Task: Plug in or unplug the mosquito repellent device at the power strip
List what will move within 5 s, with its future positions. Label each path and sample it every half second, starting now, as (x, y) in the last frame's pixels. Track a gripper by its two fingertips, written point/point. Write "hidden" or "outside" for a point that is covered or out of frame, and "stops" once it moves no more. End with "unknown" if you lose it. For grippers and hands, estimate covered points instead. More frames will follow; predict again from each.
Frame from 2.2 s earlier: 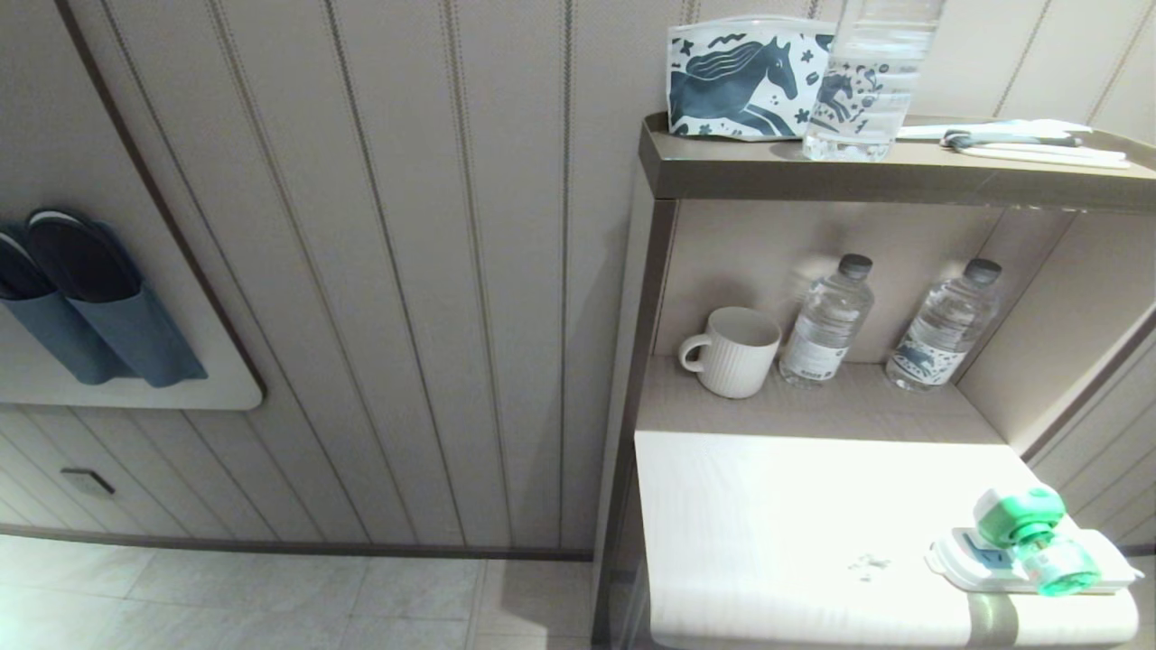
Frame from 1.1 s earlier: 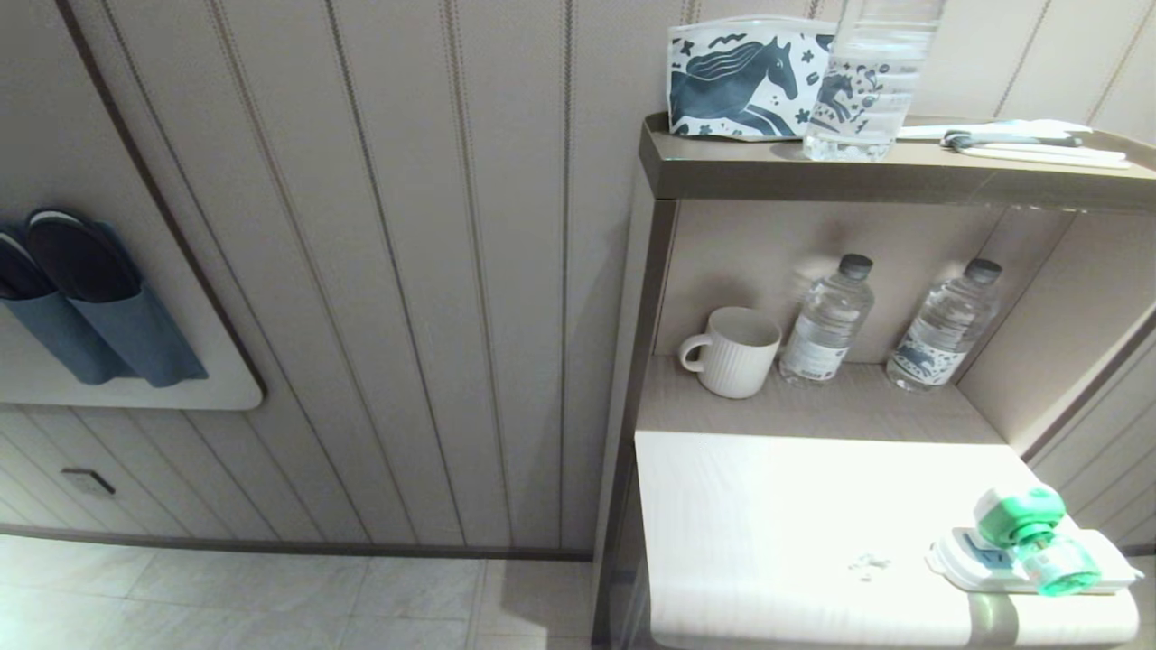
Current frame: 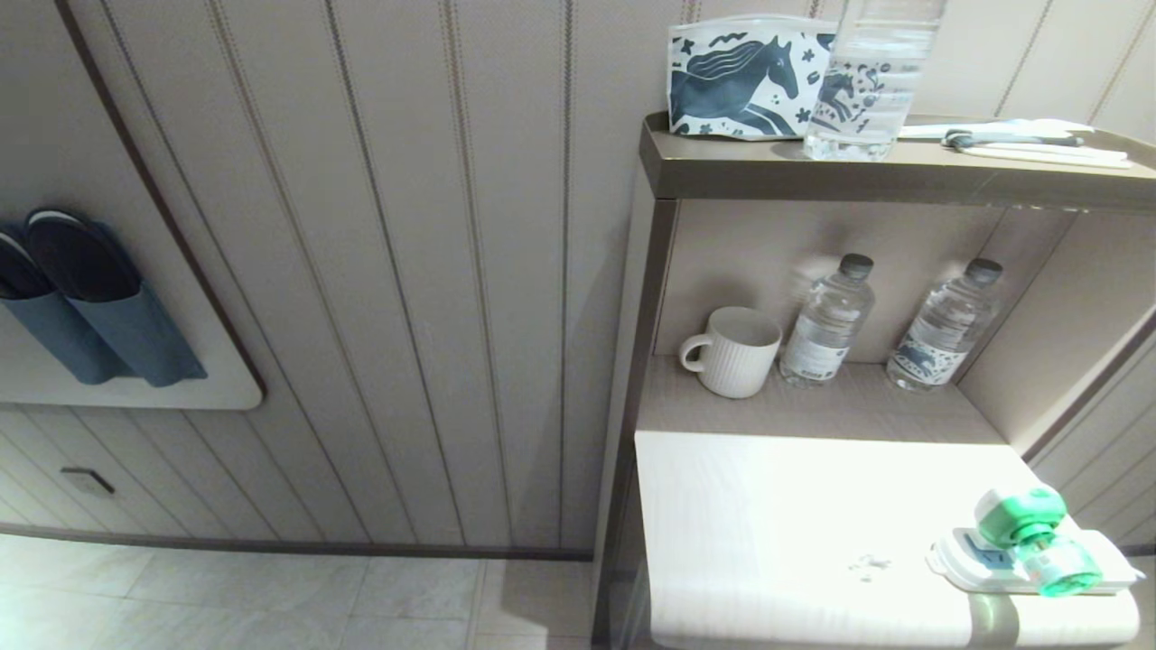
green mosquito repellent device: (1037, 540) (1037, 540) (1037, 540) (1037, 540) (1037, 540) (1038, 541) (1038, 541) (1015, 539) (975, 536) (934, 532) (877, 521)
white power strip: (1037, 562) (1037, 562) (1037, 562) (1037, 562) (1037, 562) (1038, 562) (1038, 562) (1014, 559) (972, 556) (931, 552) (879, 542)
robot's right gripper: outside (1131, 534)/outside (1071, 530)/outside (993, 509)/(1118, 527) (964, 504)/(1085, 514) (951, 517)/(1069, 522) (939, 511)/(1054, 516) (961, 517)/(1022, 519) (945, 519)/(1002, 520) (876, 503)/(929, 503) (794, 489)/(845, 486)

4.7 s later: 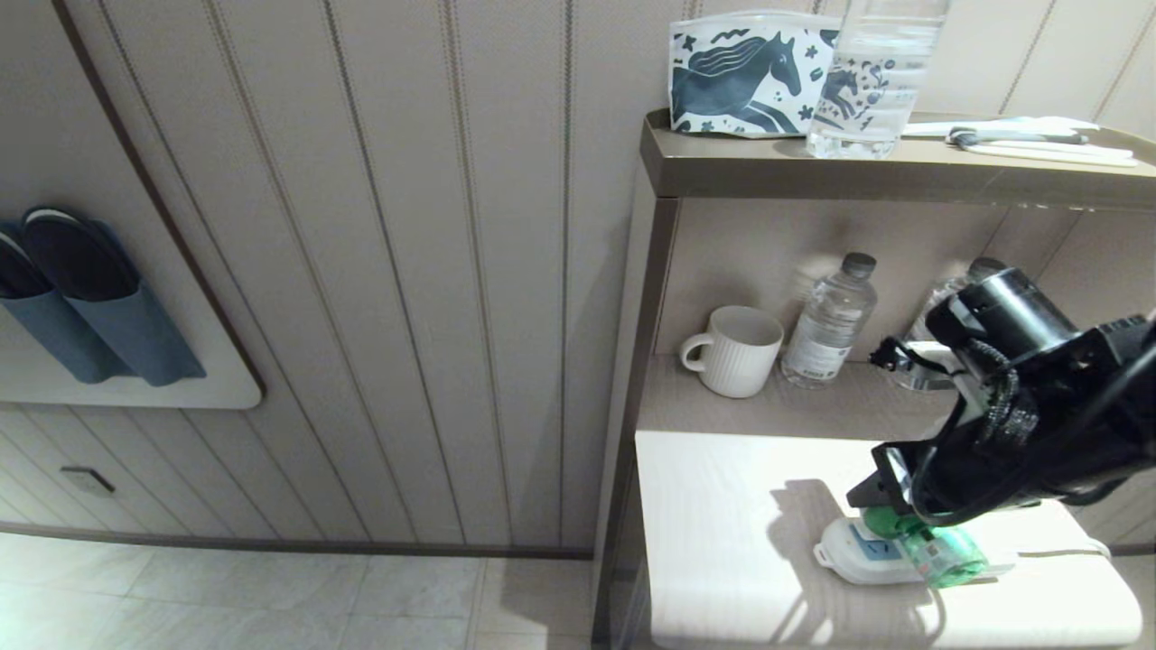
green mosquito repellent device: (921, 531) (855, 515) (795, 500) (785, 487) (764, 482) (756, 482) stops
white power strip: (918, 551) (861, 538) (810, 526) (799, 515) (783, 511) (776, 511) stops
robot's left gripper: outside outside outside (151, 553)/(152, 555) (449, 545)/(450, 547) (596, 513)/(598, 514) (679, 513)/(681, 514) (709, 538)/(711, 539) (725, 522)/(728, 523) stops
robot's right gripper: (847, 500)/(900, 498) (770, 484)/(819, 480) (736, 475)/(785, 470) (729, 465)/(778, 461) (706, 463)/(753, 458) (703, 464)/(750, 459) stops

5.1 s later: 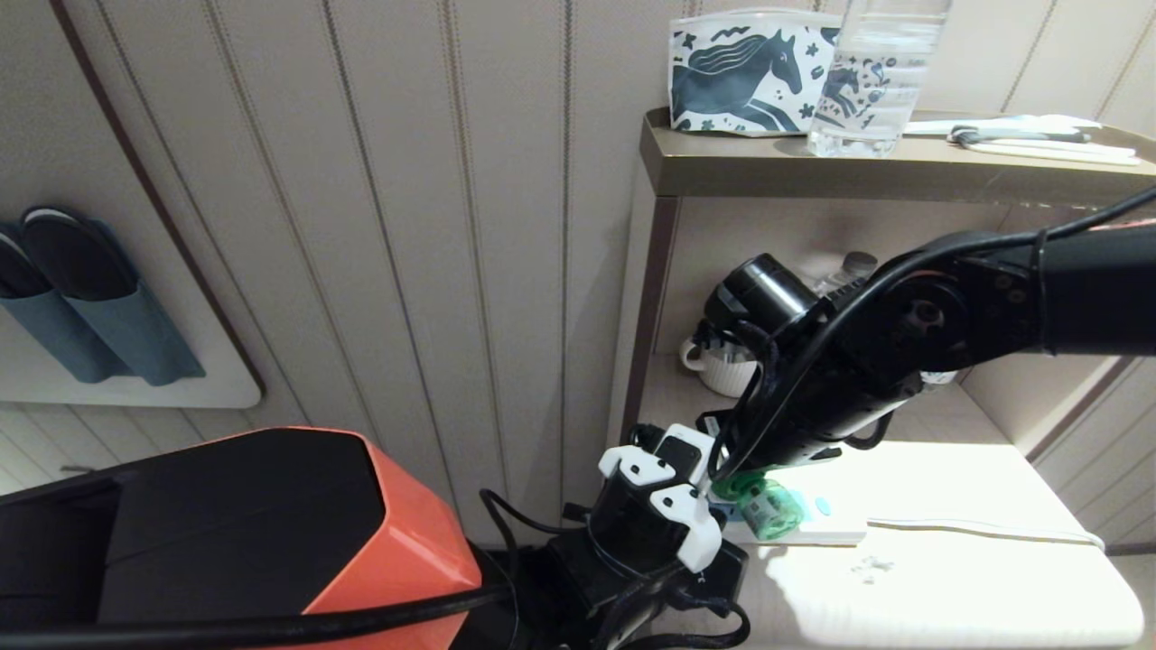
green mosquito repellent device: (755, 489) (762, 488) (765, 495) (761, 505) (760, 506) (764, 504) (768, 498) (773, 491) (779, 478) (794, 477) (823, 486)
robot's left gripper: (726, 531)/(728, 533) (734, 542)/(736, 543) (733, 546)/(736, 548) (734, 525)/(736, 526) (734, 524)/(736, 525) (726, 542)/(728, 543) (723, 553)/(725, 555) (721, 560)/(723, 561) (721, 558)/(723, 560) (721, 532)/(723, 533) (678, 474)/(680, 475)
robot's right gripper: (696, 470)/(744, 463) (706, 467)/(755, 458) (704, 477)/(753, 466) (703, 491)/(752, 479) (701, 490)/(750, 479) (701, 489)/(750, 478) (703, 477)/(752, 466) (702, 462)/(752, 452) (716, 456)/(767, 446) (732, 455)/(785, 445) (749, 455)/(803, 445)

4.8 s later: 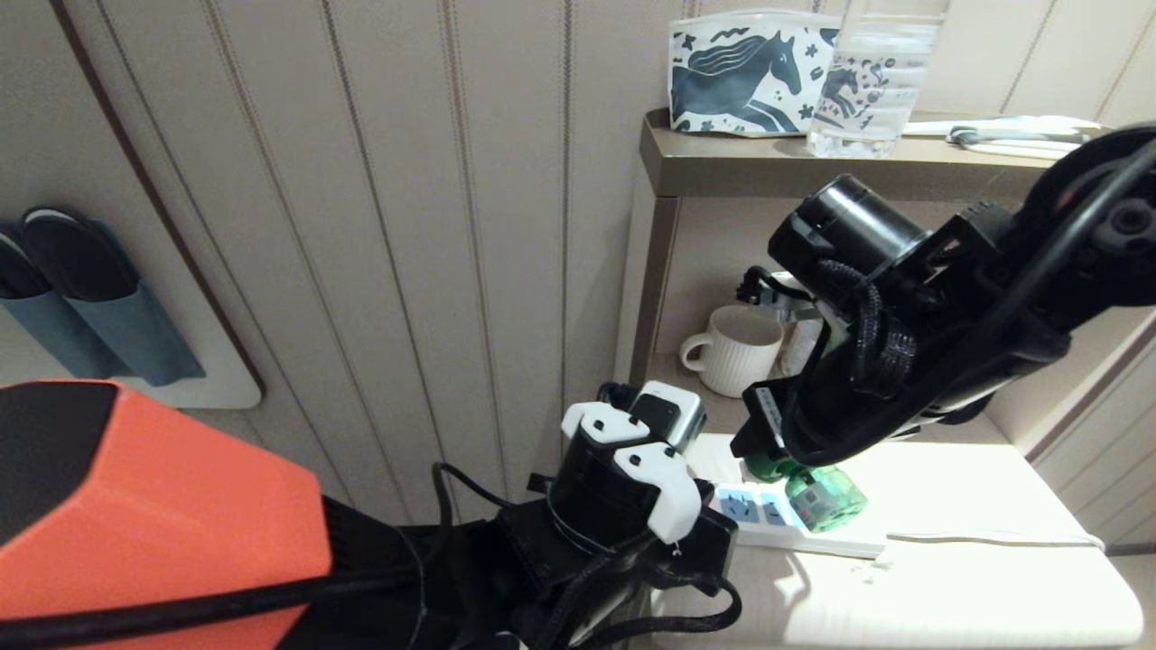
green mosquito repellent device: (806, 478) (850, 497) (910, 513) (948, 540) (945, 531) (932, 506) (924, 500) (906, 480) (874, 473) (841, 466) (810, 459)
robot's left gripper: (716, 497)/(719, 499) (536, 462)/(538, 463) (254, 443)/(256, 443) (35, 576)/(39, 576) outside outside outside outside stops
robot's right gripper: (739, 454)/(792, 444) (775, 467)/(831, 457) (830, 478)/(890, 470) (859, 501)/(920, 493) (861, 494)/(921, 488) (862, 461)/(923, 457) (843, 457)/(901, 454) (843, 440)/(897, 431) (862, 433)/(920, 425) (836, 423)/(894, 422) (755, 426)/(809, 426)

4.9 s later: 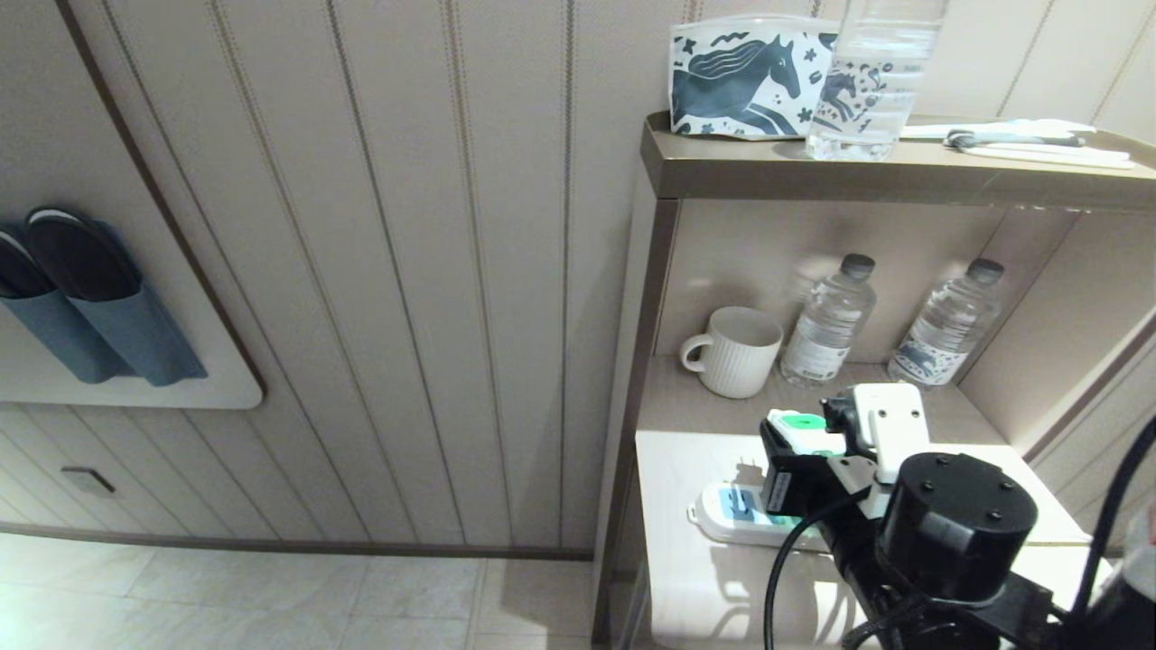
green mosquito repellent device: (813, 460) (791, 453) (779, 445) (828, 439) (876, 433) (926, 434) (934, 434) (920, 431) (904, 418) (884, 402) (872, 392)
robot's right gripper: (764, 424)/(819, 424) (741, 423)/(793, 424) (737, 407)/(790, 408) (737, 404)/(789, 405) (826, 383)/(883, 388) (907, 401)/(970, 411) (922, 394)/(984, 407) (906, 400)/(965, 411) (891, 382)/(947, 393) (872, 364)/(924, 376) (859, 351)/(908, 363)

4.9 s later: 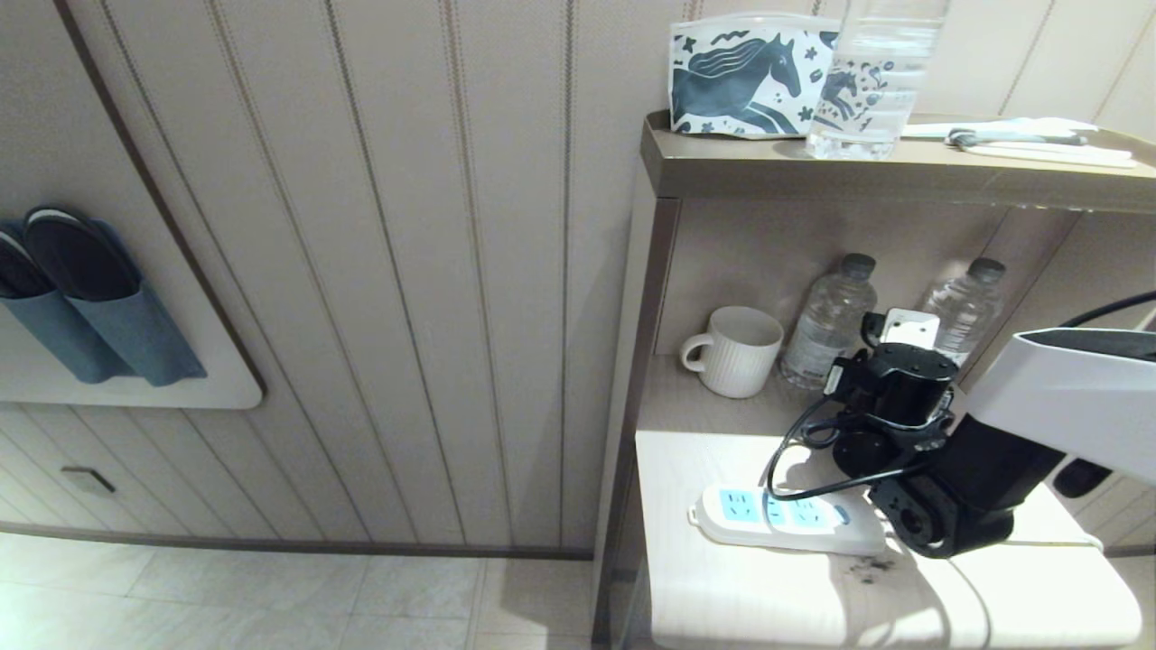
robot's right gripper: (862, 351)/(911, 363) (855, 352)/(904, 364) (854, 353)/(903, 364) (853, 355)/(901, 367) (852, 358)/(901, 369) (850, 361)/(898, 372) (848, 363)/(897, 374) (835, 365)/(901, 379) (834, 358)/(916, 376) (836, 353)/(927, 373) (851, 349)/(952, 371)

